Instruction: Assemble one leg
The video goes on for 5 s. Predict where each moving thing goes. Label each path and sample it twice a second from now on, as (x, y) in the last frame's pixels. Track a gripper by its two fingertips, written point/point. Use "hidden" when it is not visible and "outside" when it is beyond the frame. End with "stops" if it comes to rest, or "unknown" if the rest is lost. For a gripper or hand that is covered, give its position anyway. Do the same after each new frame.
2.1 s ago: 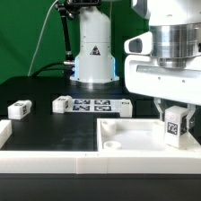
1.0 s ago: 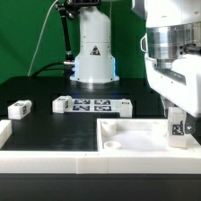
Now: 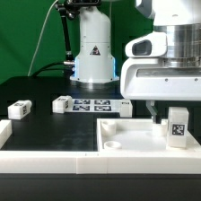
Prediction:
gripper: (162, 123)/(199, 124) (164, 124)/(194, 123) (170, 124)/(187, 124) (169, 123)/(185, 126) (173, 122)/(181, 127) (177, 122)/(179, 128) (172, 119)/(188, 130) (166, 121)/(199, 127) (158, 123)/(197, 125) (162, 126)/(187, 127) (165, 126)/(182, 127)

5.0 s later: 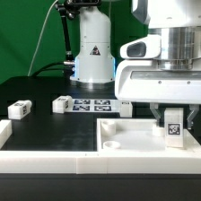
gripper: (165, 126)/(182, 127) (167, 126)/(181, 129) (171, 125)/(179, 130) (178, 125)/(178, 130) (176, 121)/(183, 133) (167, 122)/(194, 131) (159, 125)/(197, 129) (165, 127)/(189, 128) (167, 127)/(183, 129) (169, 126)/(178, 130) (173, 124)/(175, 130)

